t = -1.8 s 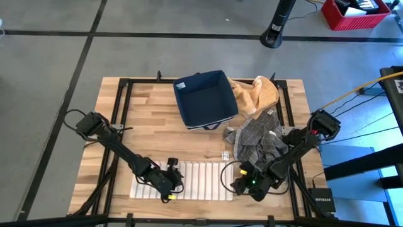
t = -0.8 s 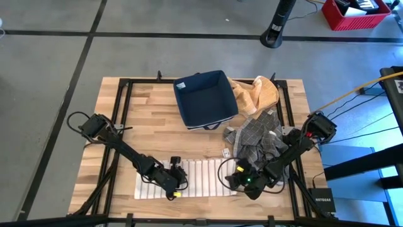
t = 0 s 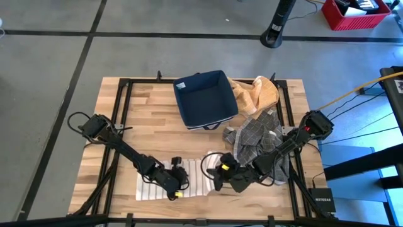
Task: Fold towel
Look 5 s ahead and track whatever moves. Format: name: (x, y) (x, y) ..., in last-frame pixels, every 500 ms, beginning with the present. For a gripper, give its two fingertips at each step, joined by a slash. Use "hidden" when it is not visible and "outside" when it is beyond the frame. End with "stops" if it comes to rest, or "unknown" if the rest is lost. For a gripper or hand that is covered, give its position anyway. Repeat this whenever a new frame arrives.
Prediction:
robot's left gripper: (189, 177)/(188, 183) (172, 174)/(173, 180) (184, 173)/(184, 179) (178, 176)/(178, 182) (163, 178)/(164, 184) (168, 178)/(168, 184) (168, 178)/(168, 184) (168, 178)/(169, 183) (168, 178)/(168, 184) (157, 180)/(157, 185) (168, 179)/(169, 185)
robot's right gripper: (207, 170)/(207, 170) (207, 171)/(208, 170) (196, 171)/(196, 171) (187, 173)/(187, 173) (184, 172)/(184, 171) (174, 171)/(174, 170) (170, 171)/(171, 170) (169, 171)/(169, 170) (169, 174)/(169, 173) (167, 176)/(170, 172) (171, 184)/(173, 177)

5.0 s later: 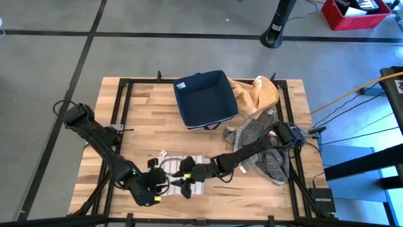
white striped towel: (179, 175) (176, 173) (176, 174) (173, 175) (170, 171) (168, 162) (165, 152) (160, 134) (155, 117) (153, 110) (153, 110)
robot's left gripper: (168, 179)/(169, 185) (157, 178)/(158, 184) (168, 171)/(169, 177) (158, 167)/(160, 171) (157, 183)/(159, 188) (169, 167)/(170, 172) (159, 139)/(162, 143) (154, 112)/(156, 116) (153, 102)/(155, 106) (161, 122)/(164, 126) (165, 138)/(167, 143)
robot's right gripper: (171, 184)/(173, 177) (192, 181)/(193, 173) (191, 183)/(191, 175) (191, 185)/(191, 177) (186, 165)/(186, 158) (206, 192)/(207, 184) (213, 192)/(214, 184) (212, 190)/(213, 182) (211, 187)/(213, 180) (212, 183)/(214, 175) (242, 163)/(245, 156)

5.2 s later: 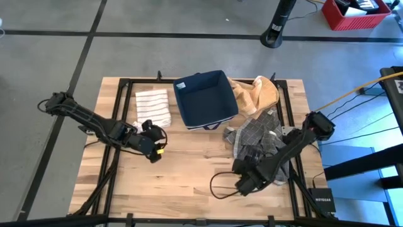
gray checked towel: (260, 146) (260, 146) (259, 147) (255, 151) (251, 156) (248, 162) (249, 169) (249, 172) stops
robot's left gripper: (166, 139)/(167, 144) (166, 138)/(167, 143) (166, 137)/(168, 142) (170, 138)/(171, 144) (178, 144)/(178, 150) (199, 154)/(199, 160) (209, 162)/(208, 168) (218, 164)/(215, 175) (227, 184)/(221, 192) (213, 186)/(207, 192) (219, 168)/(216, 174)
robot's right gripper: (241, 170)/(243, 163) (242, 175)/(243, 167) (242, 174)/(242, 174) (226, 172)/(226, 172) (225, 169)/(225, 168) (223, 184)/(223, 183) (220, 215)/(220, 214) outside outside (237, 220)/(237, 220) (243, 219)/(243, 219)

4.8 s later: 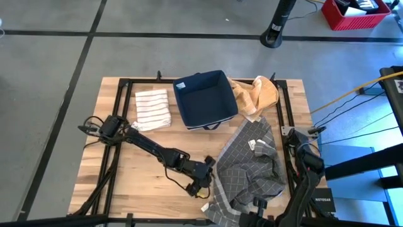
gray checked towel: (246, 172) (245, 172) (245, 172) (244, 172) (244, 172) (243, 172) (243, 172) (243, 172) (243, 171) (240, 170) (227, 165)
robot's left gripper: (215, 178)/(211, 184) (218, 172)/(214, 178) (204, 169)/(204, 169) (191, 176)/(191, 177) (181, 175)/(181, 176) (188, 180)/(188, 182) (199, 175)/(198, 183) (201, 184)/(199, 191) (204, 187)/(203, 187) (198, 155)/(198, 155) (185, 126)/(185, 126)
robot's right gripper: (244, 218)/(244, 218) (240, 217)/(240, 217) (222, 200)/(222, 200) (210, 180)/(210, 179) (194, 186)/(195, 183) (216, 204)/(216, 191) (234, 216)/(237, 205) (236, 212)/(239, 202) (236, 211)/(239, 202) (232, 214)/(236, 204) (208, 208)/(210, 198)

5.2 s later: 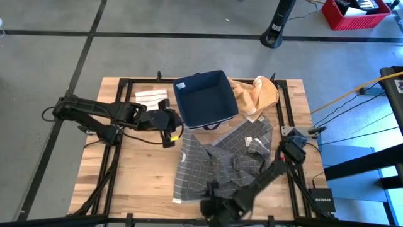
gray checked towel: (222, 163) (222, 164) (228, 161) (232, 159) (232, 159) (232, 158) (227, 159) (218, 136) (216, 121) (209, 95) (207, 77)
robot's left gripper: (183, 123)/(183, 123) (181, 121)/(181, 122) (172, 129)/(172, 129) (176, 139)/(176, 139) (176, 139)/(176, 139) (176, 139)/(176, 139) (173, 134)/(173, 134) (157, 95)/(157, 95) (149, 68)/(149, 68) (128, 41)/(129, 42) (111, 27)/(111, 27)
robot's right gripper: (200, 205)/(200, 195) (206, 202)/(205, 197) (235, 179)/(234, 178) (222, 207)/(221, 199) (206, 200)/(205, 194) (209, 192)/(209, 191) (227, 185)/(227, 185) (254, 118)/(254, 118) (266, 71)/(266, 71) (287, 32)/(288, 32) (299, 21)/(299, 21)

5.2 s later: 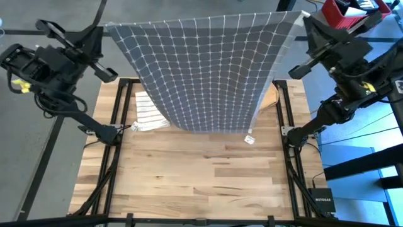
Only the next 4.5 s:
gray checked towel: (207, 71) (205, 86) (203, 124) (201, 154) (202, 170) (204, 174) (205, 178) (206, 180) (205, 180) (203, 175)
robot's left gripper: (100, 20)/(101, 21) (109, 43)/(109, 44) (127, 104)/(127, 104) (138, 157)/(138, 157) (143, 187)/(143, 187) (139, 190)/(139, 190) (138, 199)/(138, 200) (149, 194)/(149, 194) (154, 176)/(154, 176) (155, 151)/(156, 152)
robot's right gripper: (306, 14)/(307, 14) (298, 31)/(298, 31) (284, 95)/(284, 95) (262, 160)/(262, 160) (252, 195)/(252, 195) (267, 198)/(267, 198) (263, 214)/(263, 214) (264, 211)/(264, 211) (252, 189)/(252, 189) (245, 161)/(245, 161)

